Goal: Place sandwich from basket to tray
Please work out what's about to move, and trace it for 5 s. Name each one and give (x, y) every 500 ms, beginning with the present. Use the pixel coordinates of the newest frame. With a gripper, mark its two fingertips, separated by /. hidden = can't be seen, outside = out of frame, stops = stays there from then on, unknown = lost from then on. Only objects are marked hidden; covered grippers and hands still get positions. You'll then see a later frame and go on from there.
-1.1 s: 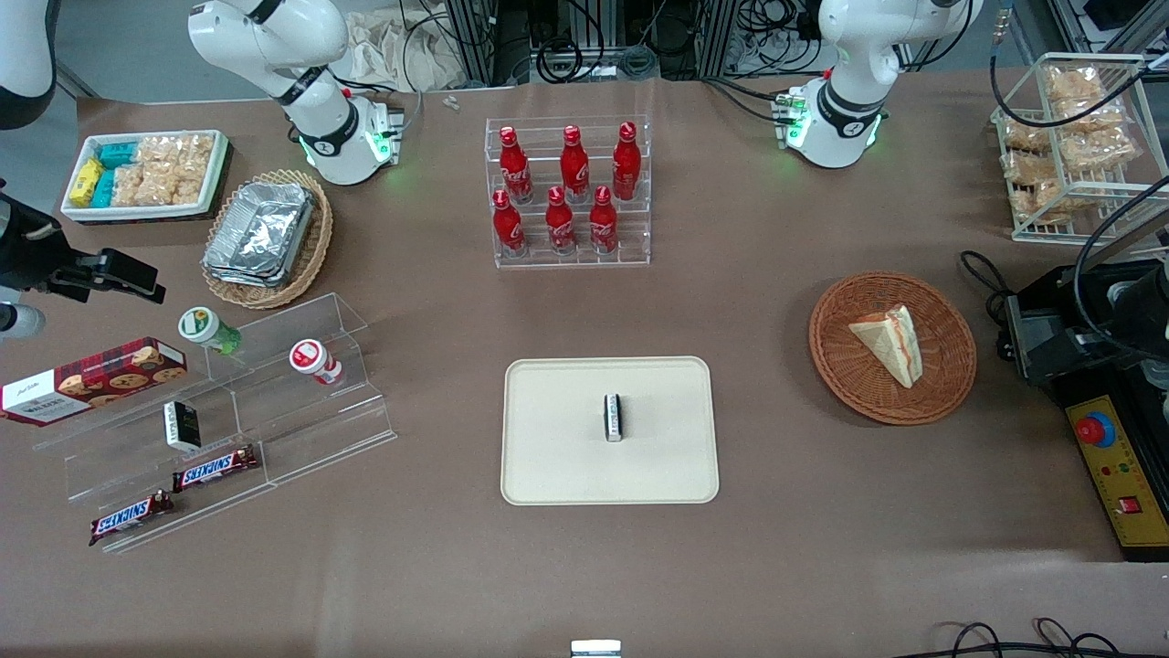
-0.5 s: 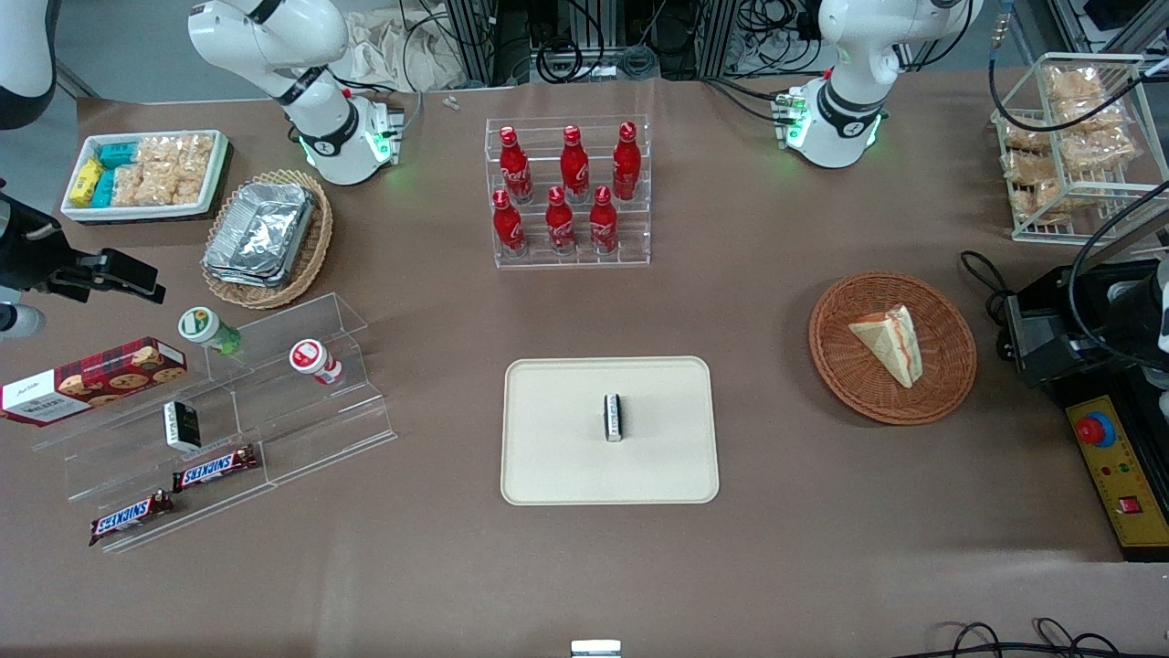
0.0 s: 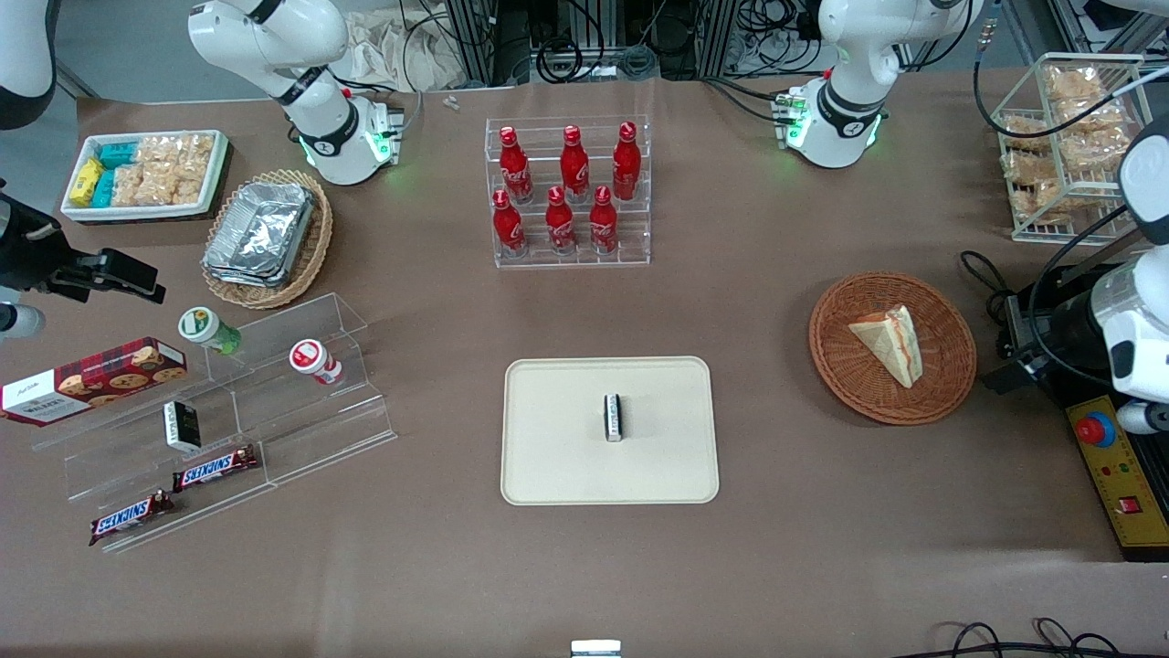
triangular sandwich: (889, 344) (889, 344) (889, 344) (889, 344) (889, 344) (889, 344) (890, 344) (899, 346) (915, 338) (811, 380) (720, 421)
gripper: (986, 384)/(1036, 349) (969, 381)/(1008, 345) (927, 353)/(962, 321) (908, 349)/(940, 318) (890, 340)/(920, 311) (884, 337)/(913, 309) (878, 335)/(901, 314) (891, 337)/(901, 327) (915, 314)/(923, 308) (832, 344)/(843, 341) (714, 393)/(724, 392)

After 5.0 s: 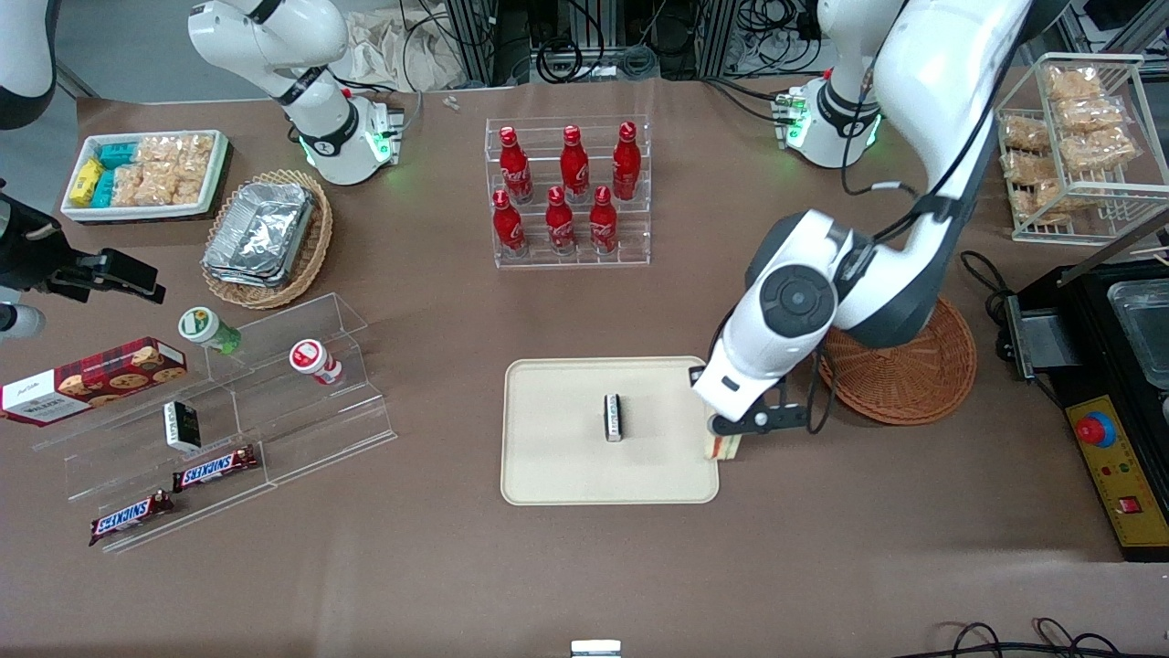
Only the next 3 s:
triangular sandwich: (723, 420) (687, 437) stops
gripper: (718, 389)/(728, 388) (680, 413)/(689, 412) (681, 420)/(701, 417) (729, 415)/(786, 400) (881, 362)/(947, 346) (919, 313)/(983, 304) (997, 338)/(1064, 331)

